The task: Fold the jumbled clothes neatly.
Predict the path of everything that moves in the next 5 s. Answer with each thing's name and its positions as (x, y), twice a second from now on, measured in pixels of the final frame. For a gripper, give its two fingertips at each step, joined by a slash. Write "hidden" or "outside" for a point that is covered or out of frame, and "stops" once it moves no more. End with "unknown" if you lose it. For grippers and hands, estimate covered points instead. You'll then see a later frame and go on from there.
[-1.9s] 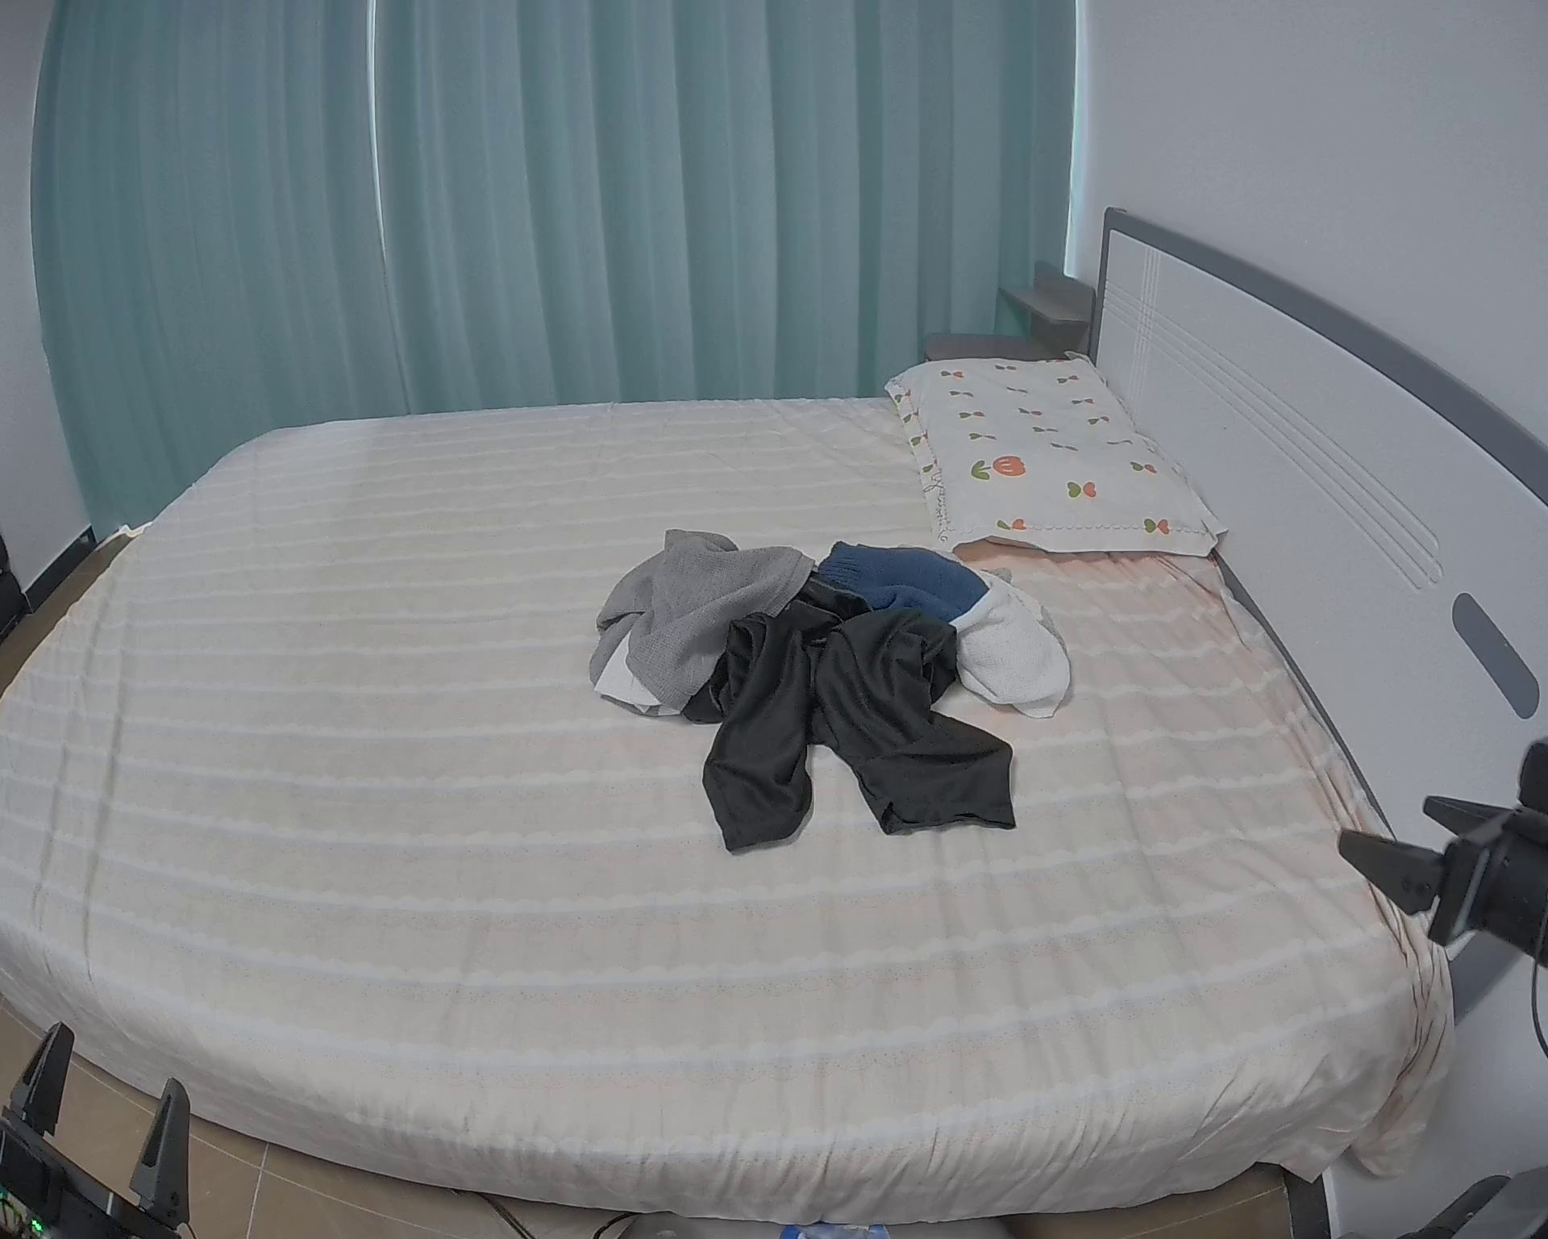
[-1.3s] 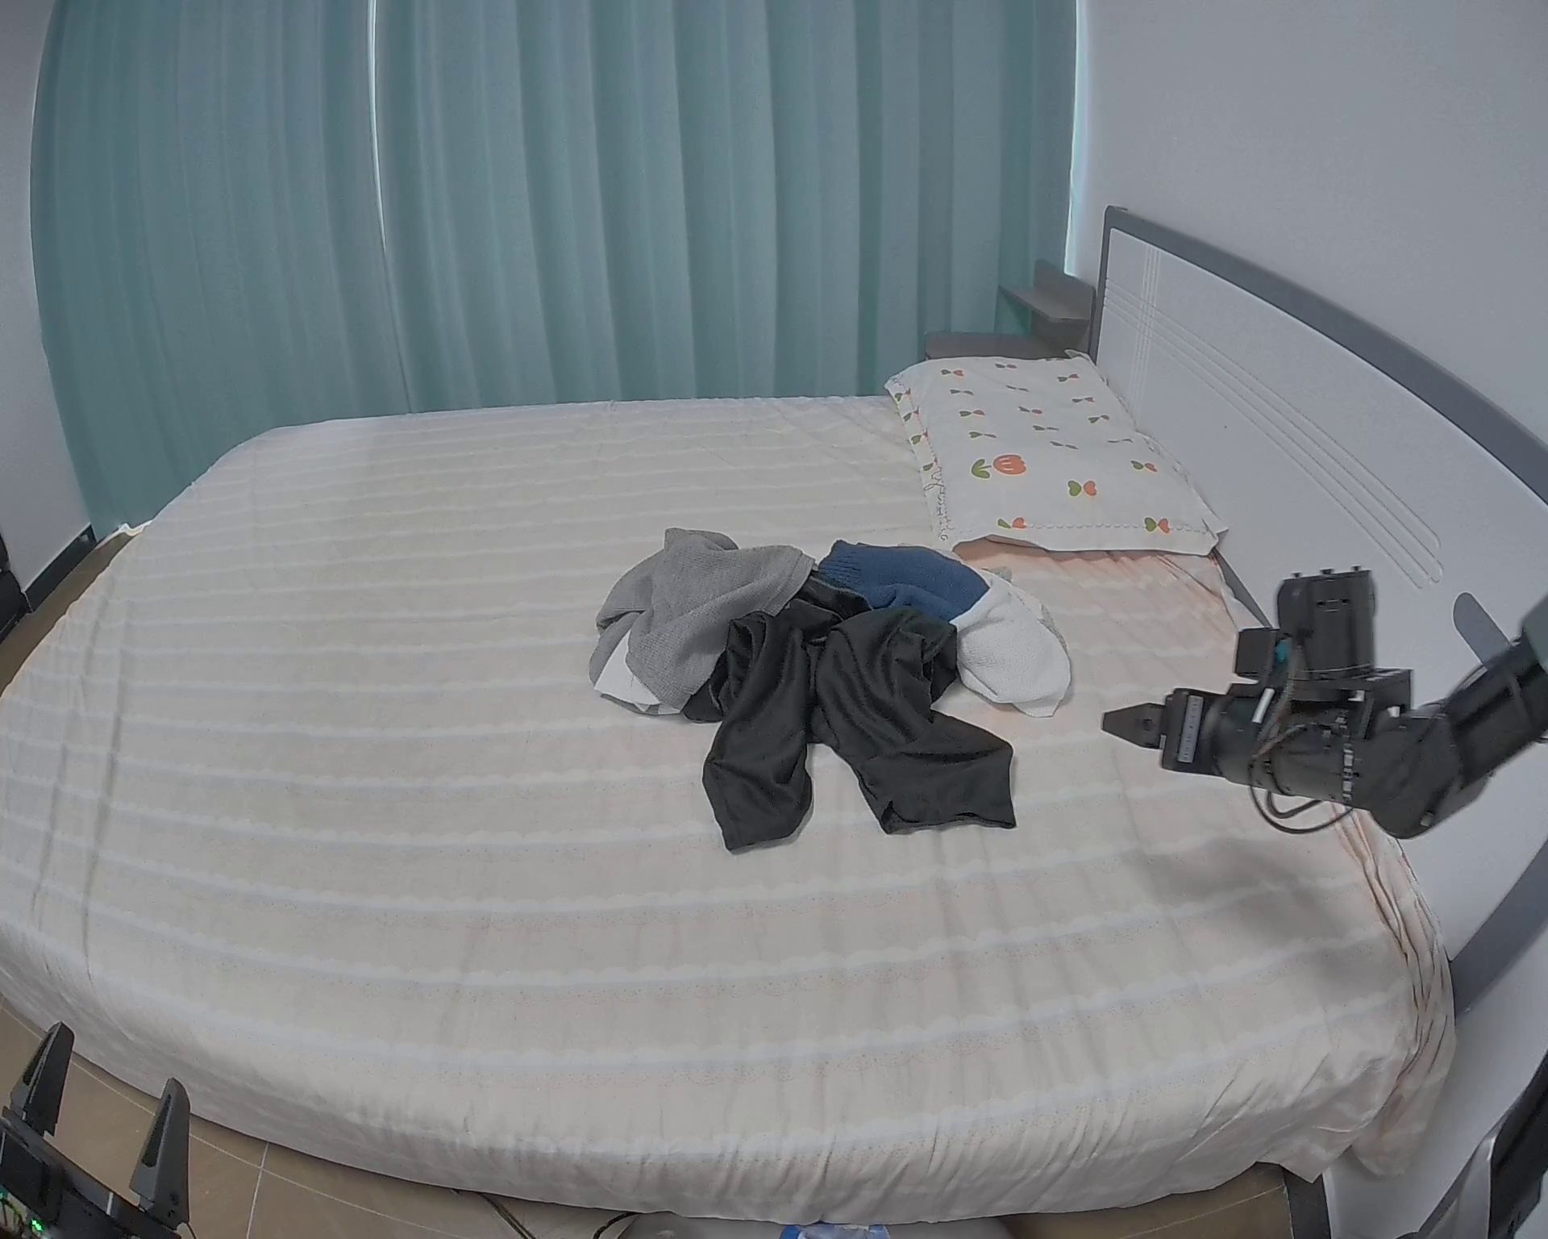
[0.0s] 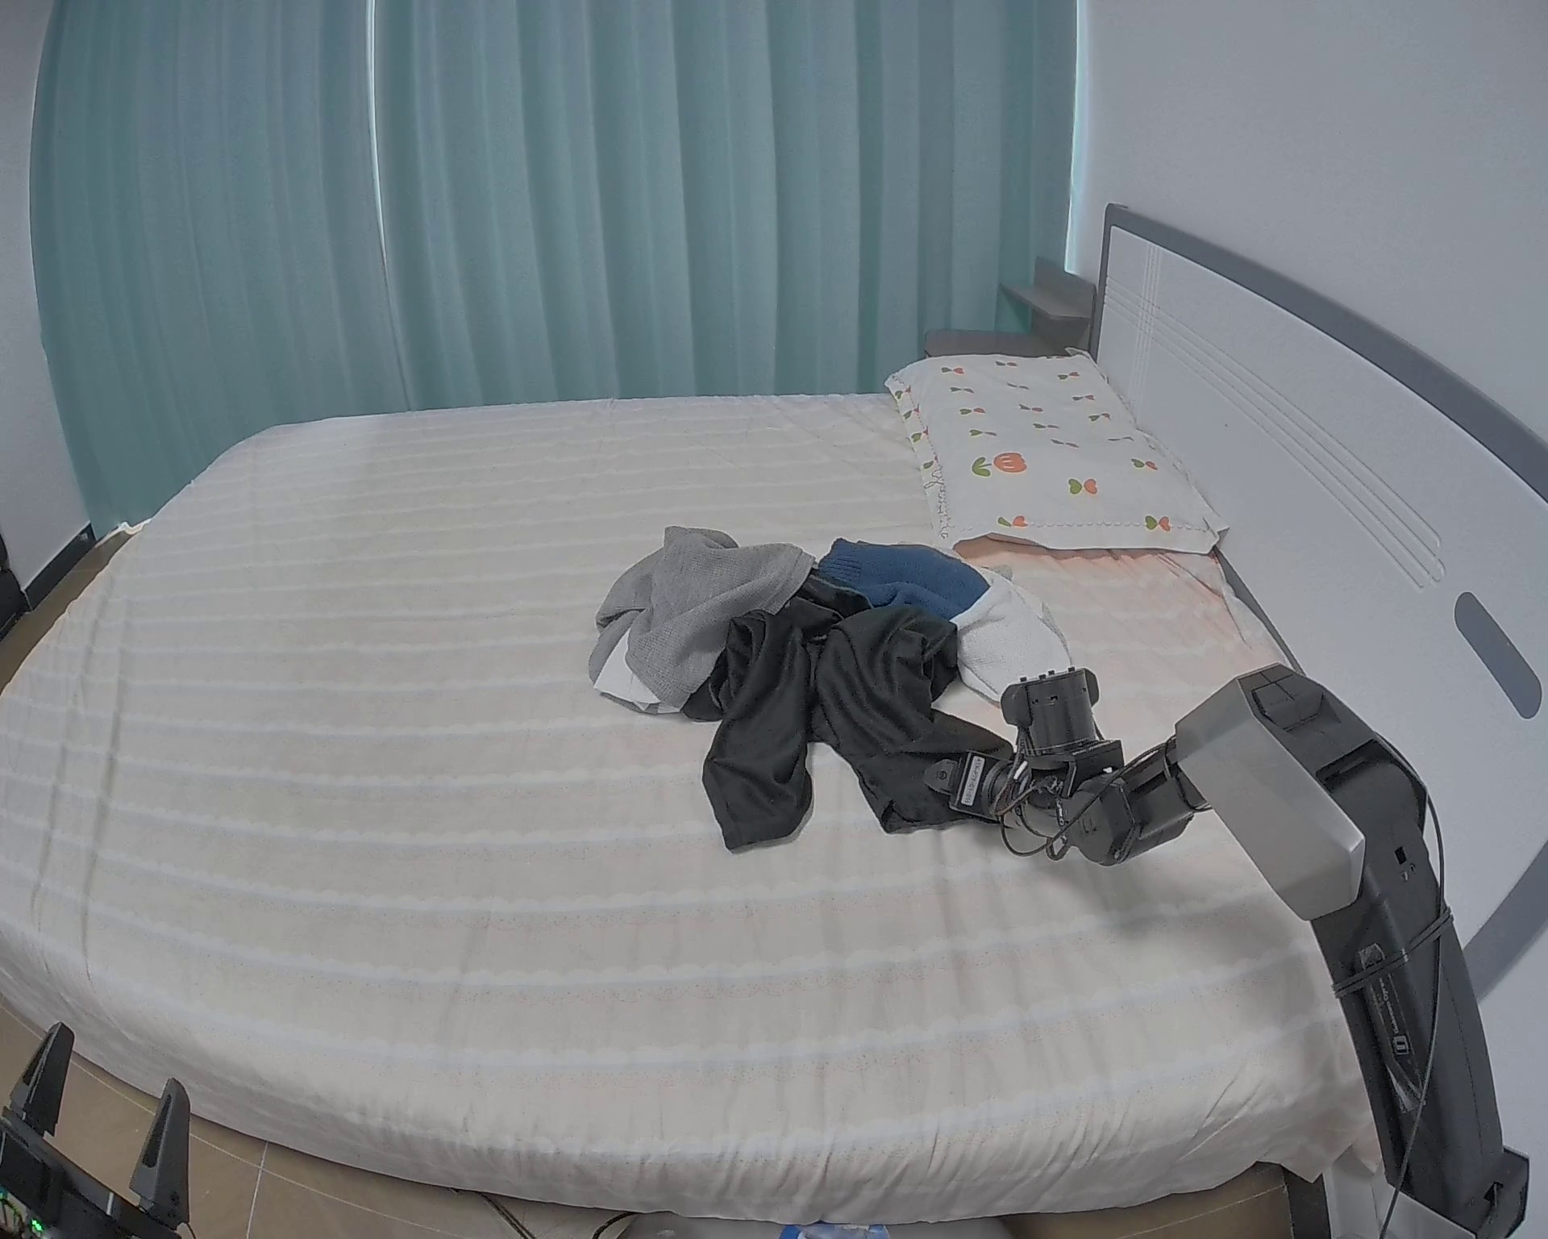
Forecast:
black T-shirt: (847, 716) (847, 716) (862, 725) (876, 741) (918, 751) (940, 759) (942, 760) (951, 754) (965, 741) (987, 734) (984, 756)
robot's left gripper: (71, 1031)/(178, 1086) (71, 1030)/(178, 1085) (71, 1030)/(178, 1086) (73, 1030)/(182, 1088) outside/(69, 975) (153, 840)/(260, 879) (425, 830)/(551, 864) (665, 849)/(794, 869) (735, 835)/(855, 841) (710, 826)/(819, 816) (732, 832)/(746, 830)
robot's right gripper: (935, 764)/(1019, 788) (970, 785)/(975, 787) (988, 811)/(993, 813) (1038, 728)/(1043, 731) (1128, 551)/(1130, 556) (1107, 566)/(1110, 570) (1110, 568)/(1113, 572) (1120, 552)/(1123, 557) (1139, 510)/(1141, 514) (1188, 461)/(1189, 466) (1198, 479)/(1199, 484)

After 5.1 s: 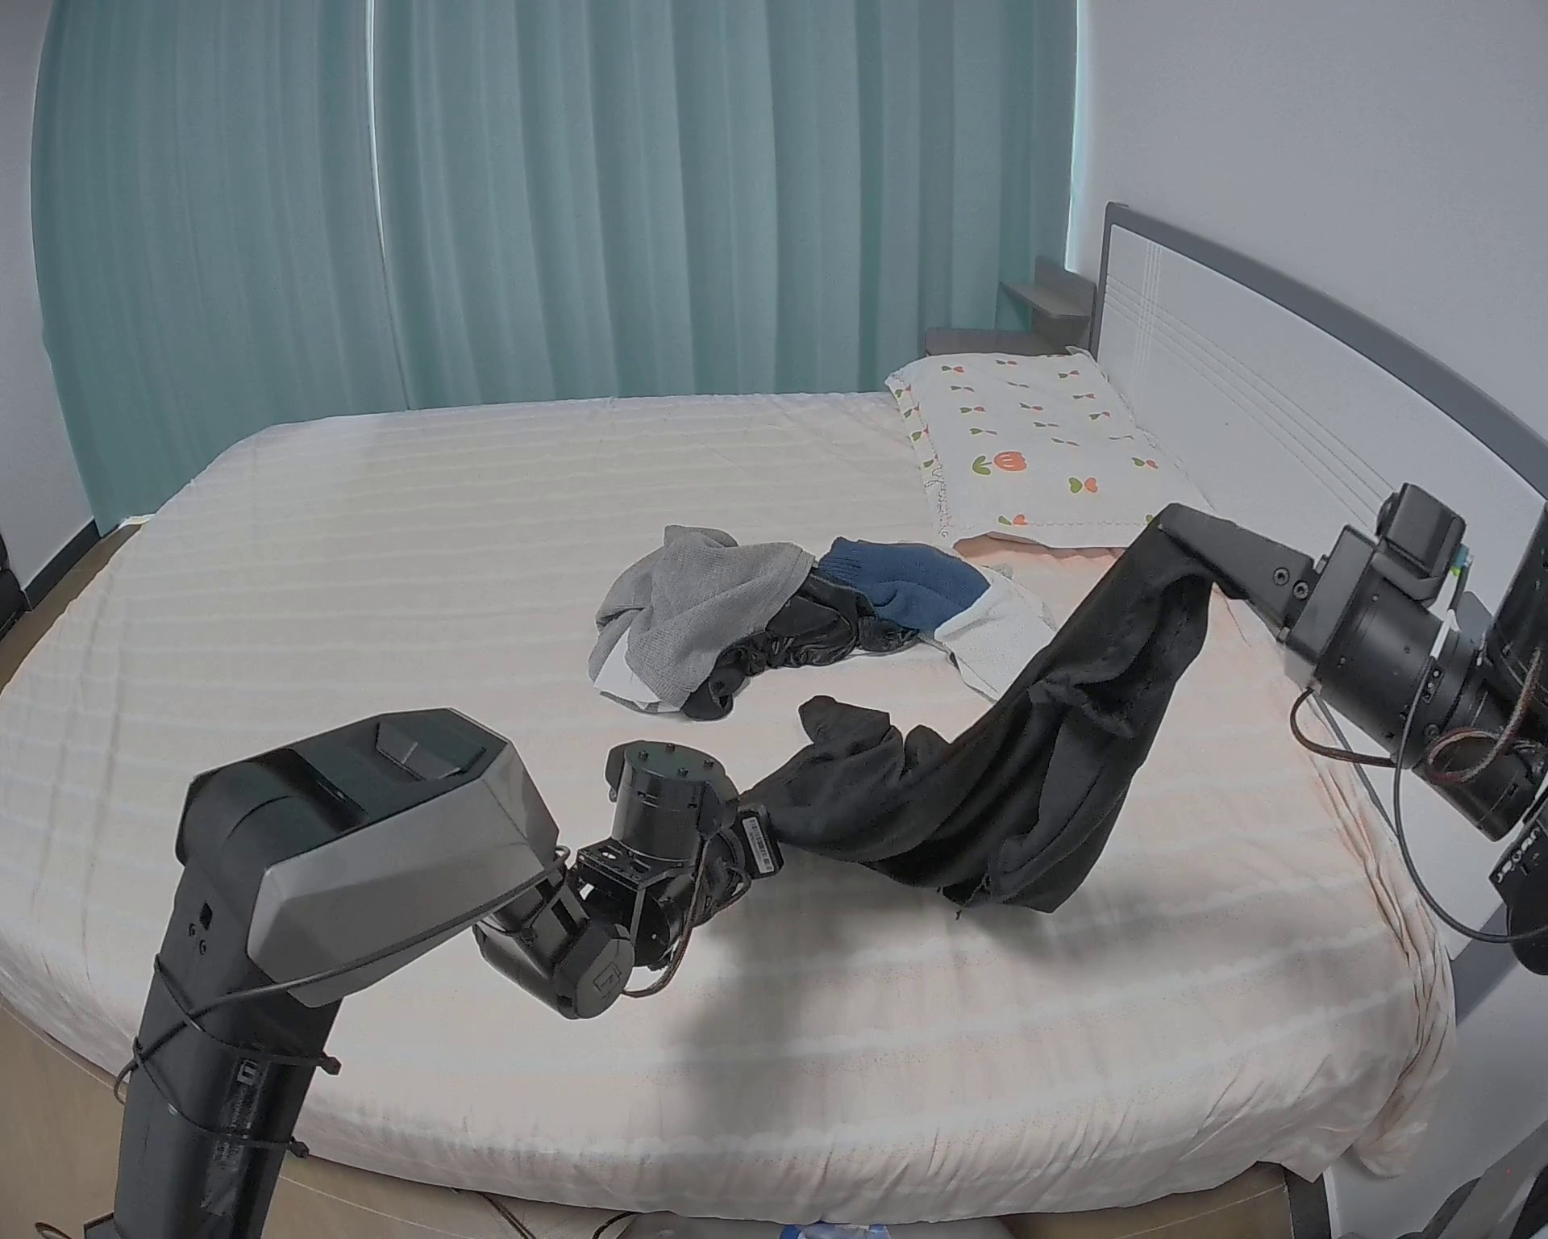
black T-shirt: (982, 762) (947, 793) (913, 823) (883, 849) (869, 862) (866, 854) (875, 848) (891, 845) (907, 842) (911, 846) (913, 854)
robot's left gripper: (733, 820)/(740, 818) (701, 640)/(709, 636) (632, 615)/(639, 608) (640, 768)/(646, 761) (631, 835)/(637, 829) (624, 808)/(629, 802) (604, 788)/(609, 781) (602, 783)/(606, 776) (596, 772)/(601, 765) stops
robot's right gripper: (1180, 498)/(1182, 502) (1119, 389)/(1122, 394) (1125, 451)/(1129, 456) (1092, 654)/(1095, 659) (1067, 714)/(1071, 718) (1061, 726)/(1065, 730) (1069, 709)/(1074, 713) (1075, 670)/(1079, 675) (1085, 644)/(1089, 649) (1089, 631)/(1093, 636) (1095, 621)/(1099, 626)

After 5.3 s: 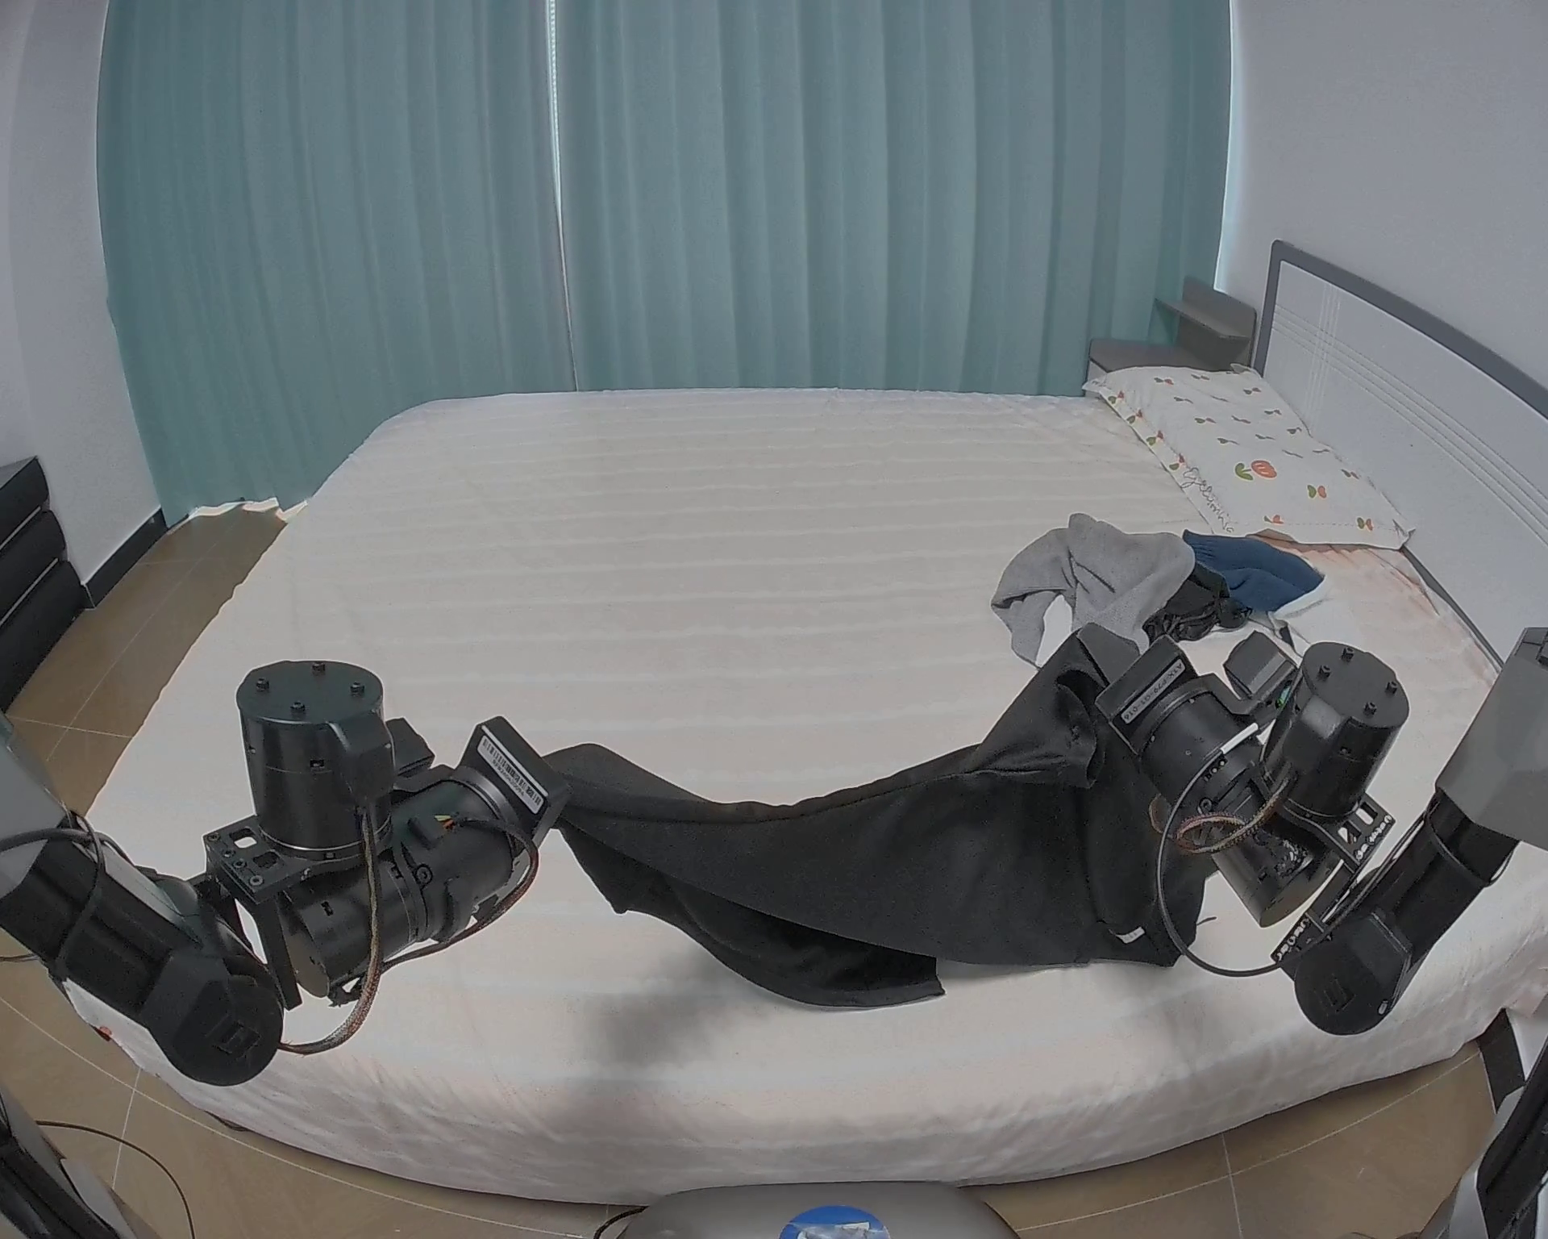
black T-shirt: (914, 859) (919, 871) (914, 835) (931, 762) (961, 650) (948, 666) (921, 769) (897, 863) (878, 924) (876, 944) (876, 949)
robot's left gripper: (586, 775)/(591, 768) (586, 778)/(591, 771) (578, 756)/(583, 749) (538, 698)/(544, 690) (472, 532)/(477, 521) (532, 557)/(538, 548) (618, 605)/(623, 598) (649, 675)/(653, 669) (639, 755)/(670, 706) (581, 793)/(646, 719) (573, 856)/(647, 790)
robot's right gripper: (1096, 621)/(1099, 626) (1096, 632)/(1100, 637) (1143, 598)/(1147, 603) (1284, 472)/(1288, 477) (1453, 134)/(1456, 143) (1300, 225)/(1305, 232) (1182, 319)/(1187, 325) (1081, 491)/(1086, 495) (1032, 598)/(1073, 622) (1084, 639)/(1152, 686) (1115, 668)/(1181, 717)

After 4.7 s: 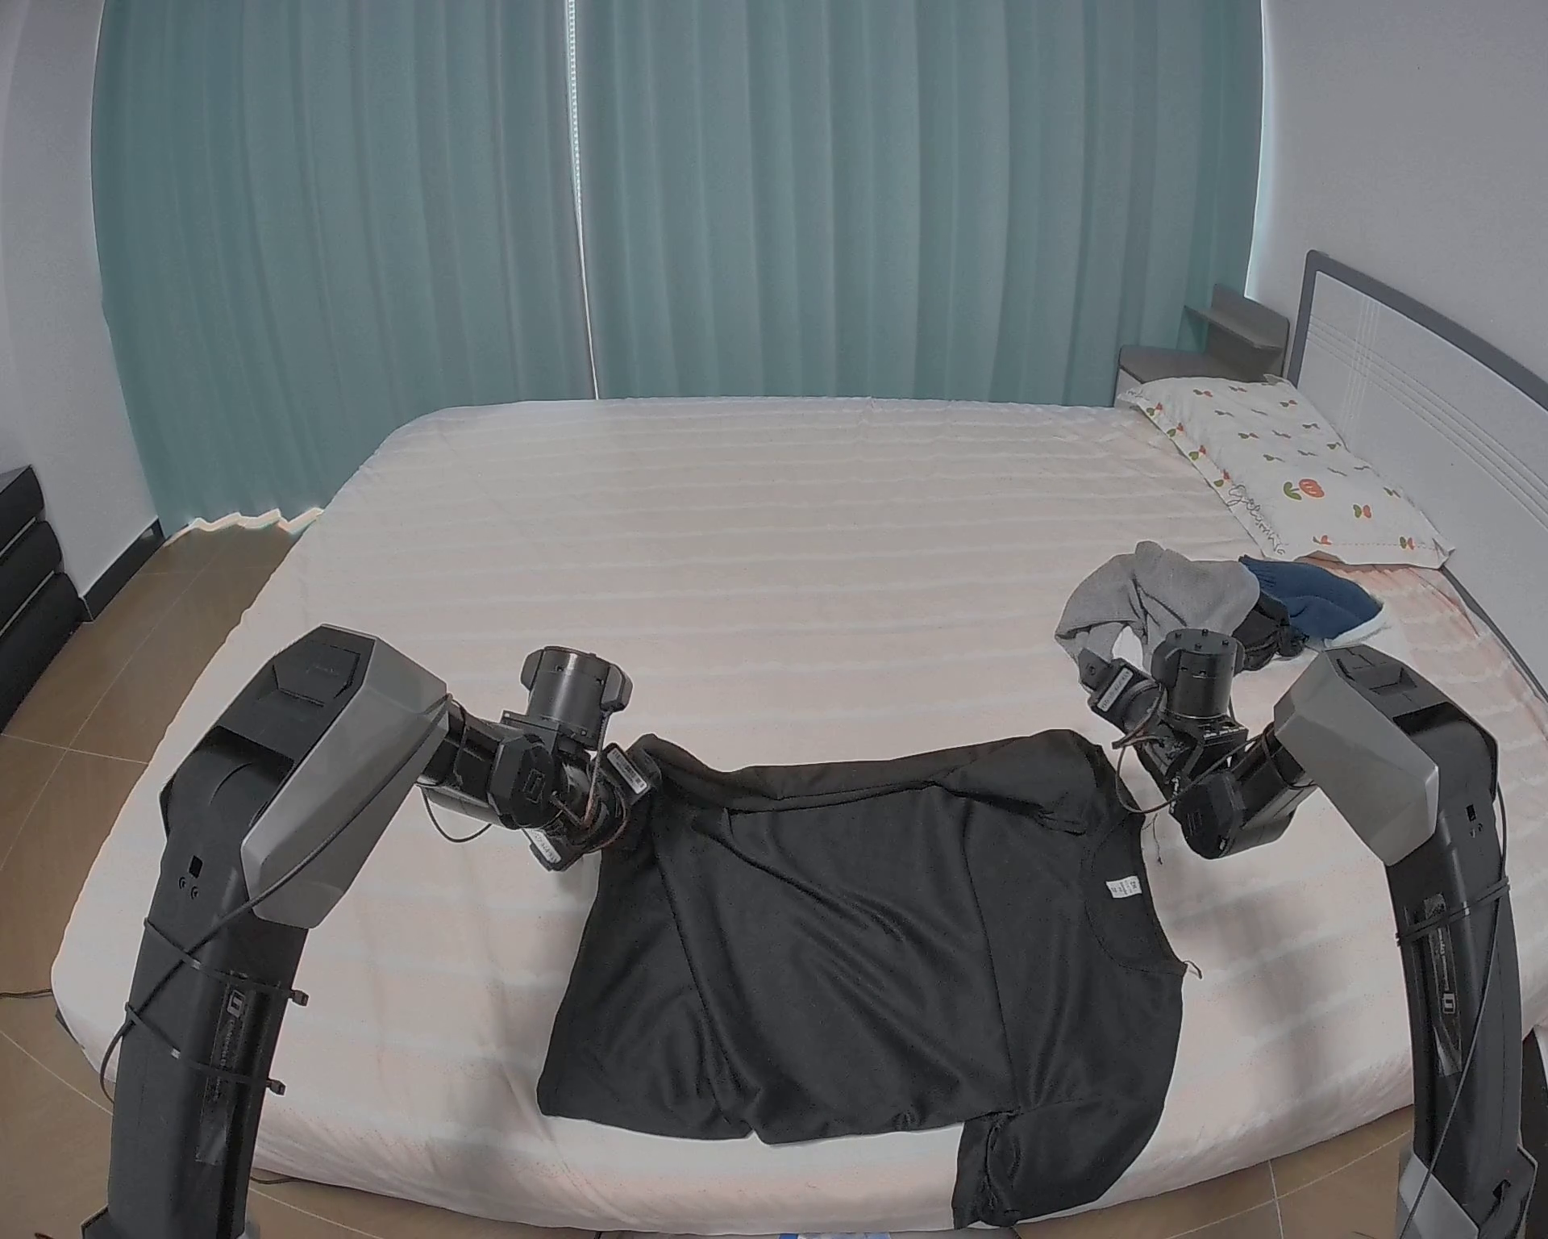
black T-shirt: (876, 949) (876, 949) (876, 949) (876, 949) (866, 939) (859, 939) (856, 939) (856, 941) (856, 941) (856, 934) (855, 896)
robot's left gripper: (576, 848)/(649, 784) (563, 837)/(638, 768) (558, 818)/(634, 750) (602, 802)/(639, 767) (581, 705)/(584, 700) (553, 759)/(592, 693) (540, 789)/(589, 703) (520, 898)/(585, 818) (520, 979)/(579, 894) (504, 1023)/(559, 935) (505, 1017)/(559, 928)
robot's right gripper: (1099, 646)/(1166, 694) (1119, 688)/(1178, 747) (1138, 707)/(1172, 786) (1135, 744)/(1167, 822) (1131, 753)/(1163, 829) (1128, 762)/(1161, 836) (1122, 774)/(1159, 845) (1120, 779)/(1158, 849) (1120, 783)/(1158, 852) (1118, 789)/(1157, 860) (1108, 807)/(1152, 875)

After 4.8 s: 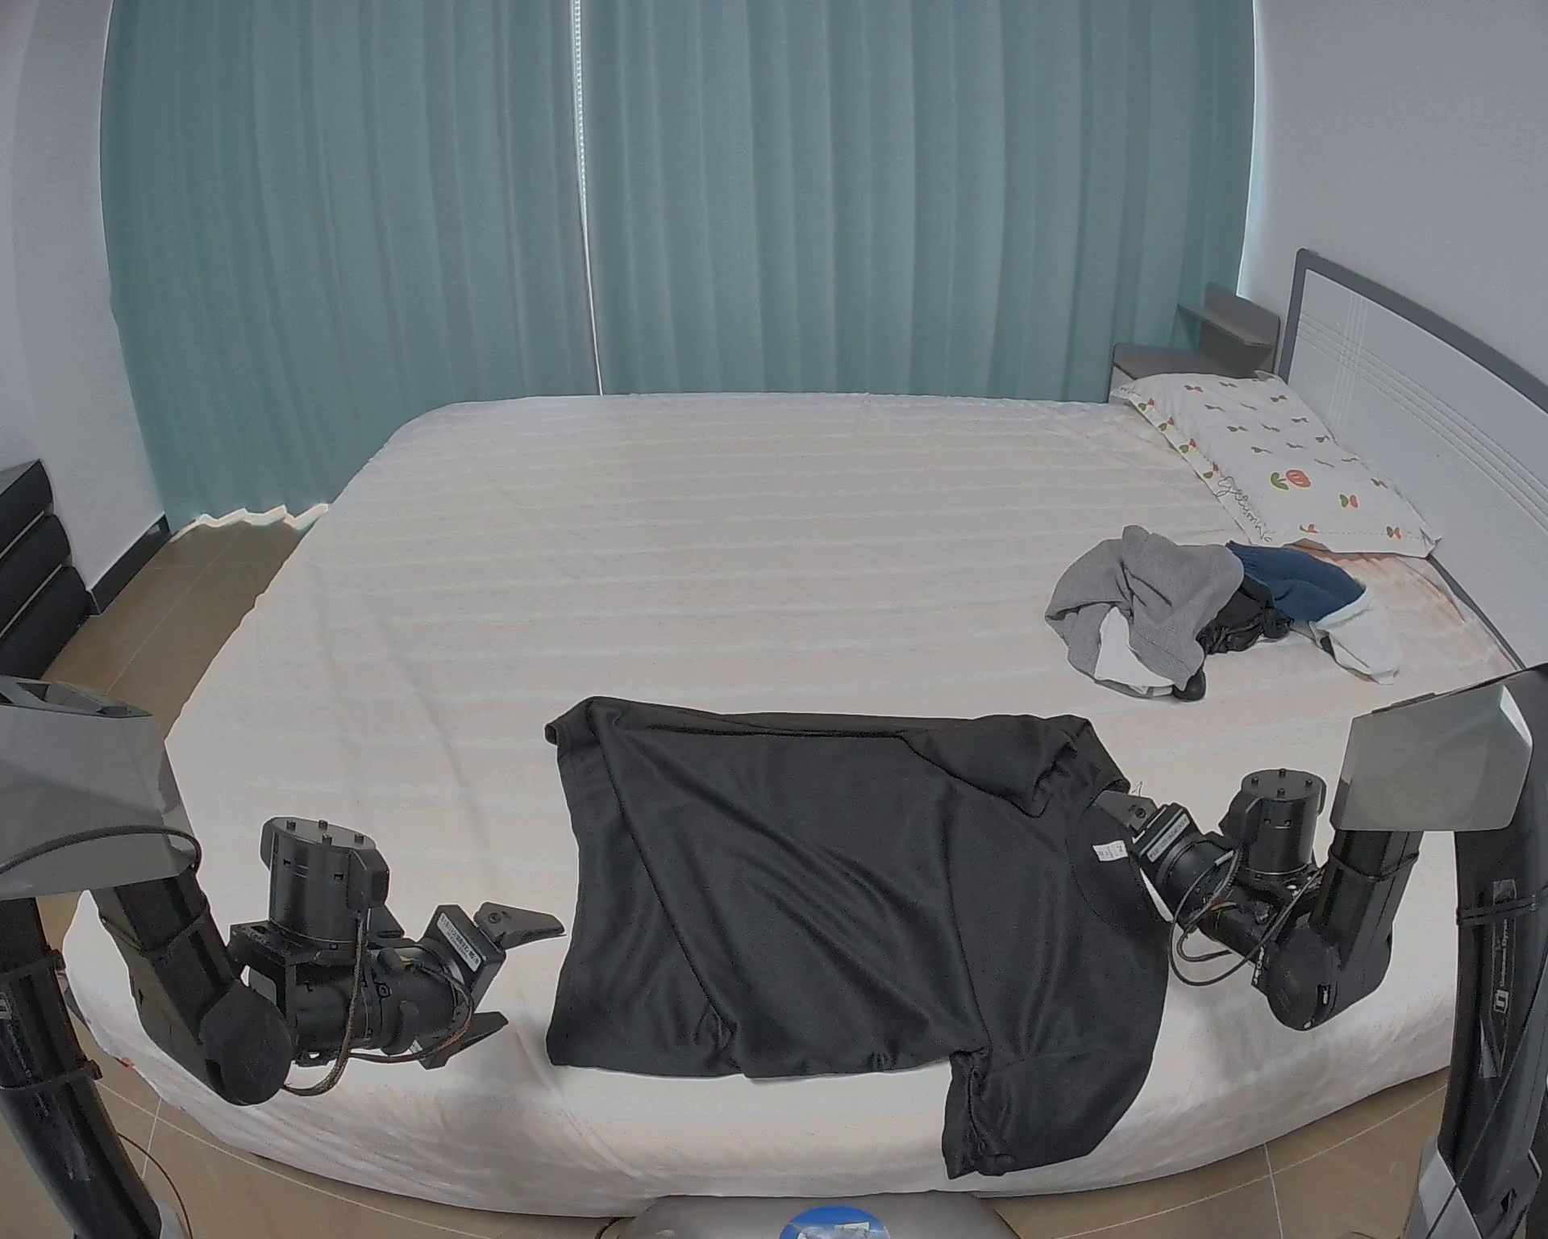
black T-shirt: (856, 900) (854, 891) (796, 893) (797, 881) (797, 869) stops
robot's left gripper: (504, 1019)/(558, 929) (508, 1016)/(563, 928) (485, 1025)/(553, 949) (476, 1027)/(545, 953) (468, 1003)/(544, 936) (486, 983)/(569, 927) (482, 999)/(567, 945) (492, 991)/(559, 950) (505, 1000)/(510, 997) (489, 1019)/(493, 1016) (479, 1028)/(484, 1025)
robot's right gripper: (1109, 790)/(1154, 859) (1115, 857)/(1159, 926) (1120, 875)/(1165, 943) (1099, 899)/(1150, 963) (1084, 902)/(1138, 963) (1071, 887)/(1126, 947) (1072, 882)/(1126, 942) (1070, 887)/(1126, 945) (1049, 922)/(1113, 968) (1026, 905)/(1095, 943) (1058, 928)/(1066, 932)

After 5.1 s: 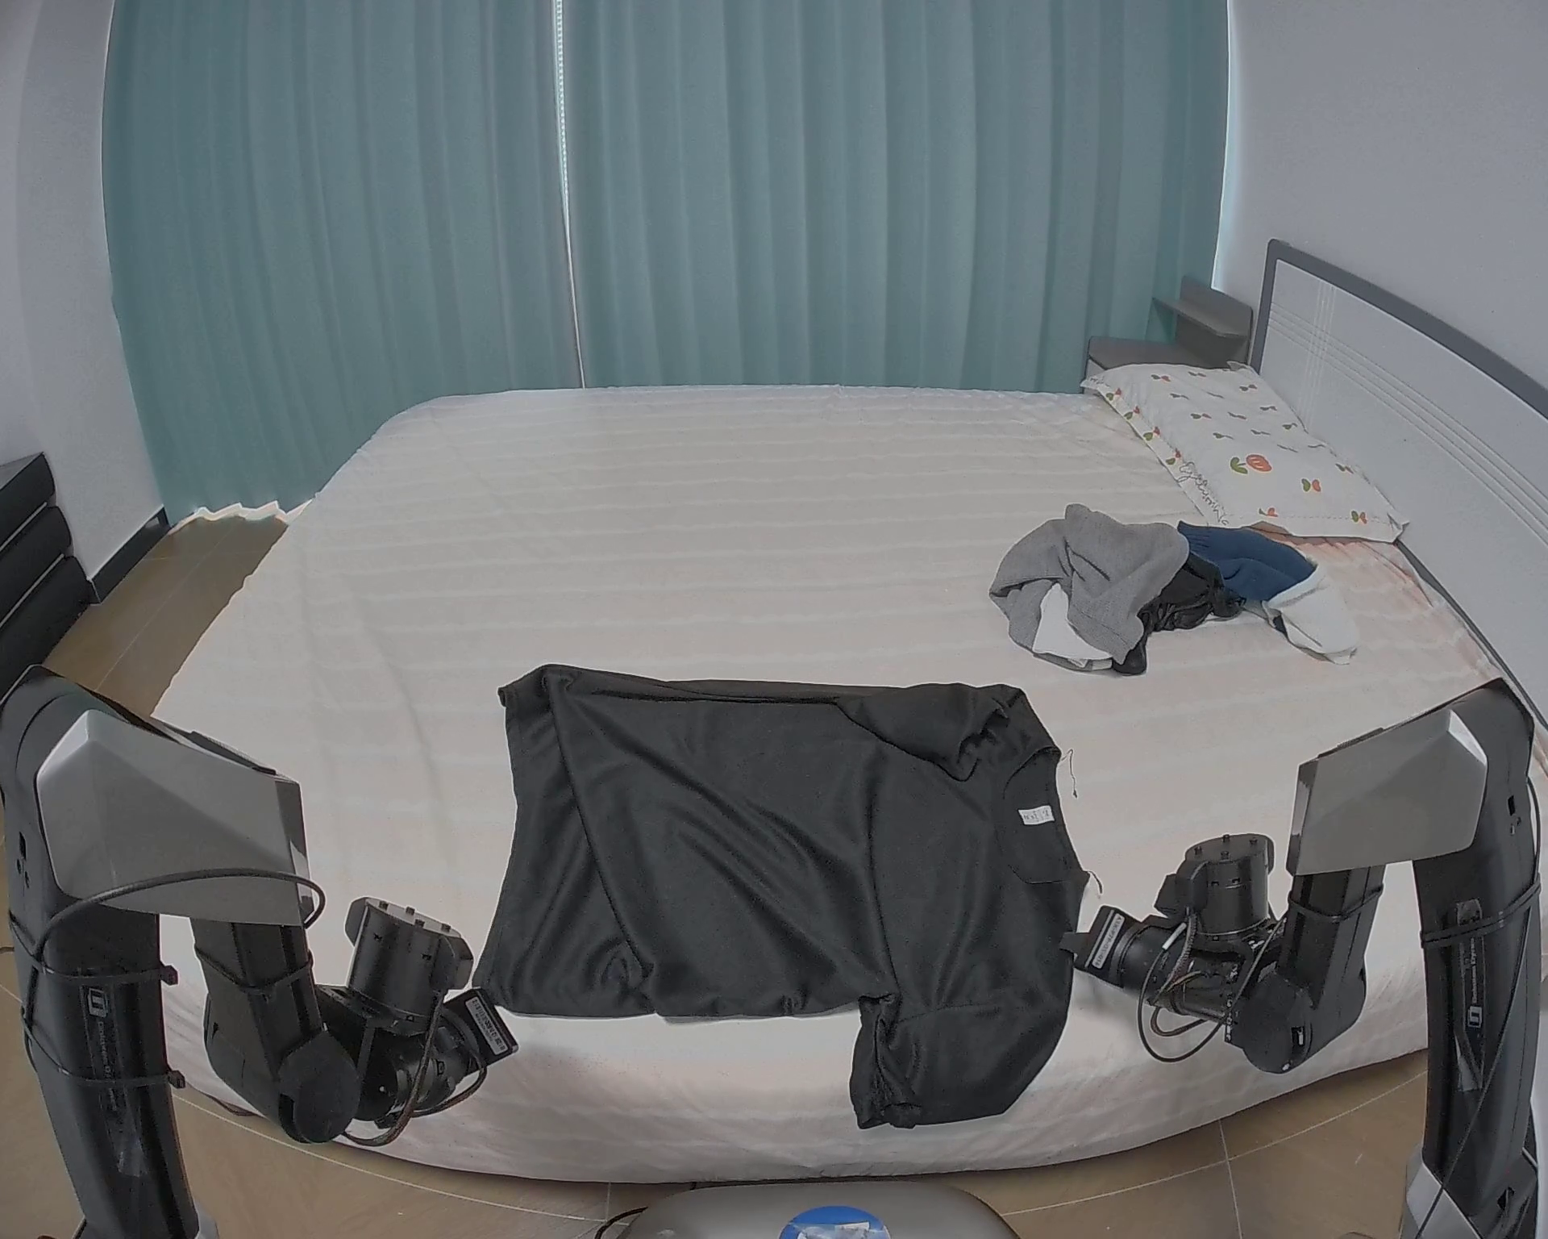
robot's left gripper: (475, 1035)/(480, 1033) (462, 1043)/(467, 1040) (478, 995)/(482, 992) (486, 989)/(492, 985) (457, 998)/(538, 943) (455, 989)/(541, 942) (473, 1001)/(478, 999) (426, 1028)/(432, 1026) (420, 1038)/(426, 1036) (427, 1032)/(432, 1030) (424, 1023)/(429, 1021)
robot's right gripper: (1069, 928)/(1073, 930) (1129, 886)/(1132, 888) (1168, 857)/(1171, 859) (1179, 844)/(1182, 847) (1175, 847)/(1178, 849) (1172, 848)/(1175, 850) (1171, 849)/(1174, 851) (1173, 843)/(1176, 845) (1144, 831)/(1179, 857) (1102, 917)/(1167, 940) (1081, 913)/(1148, 933)

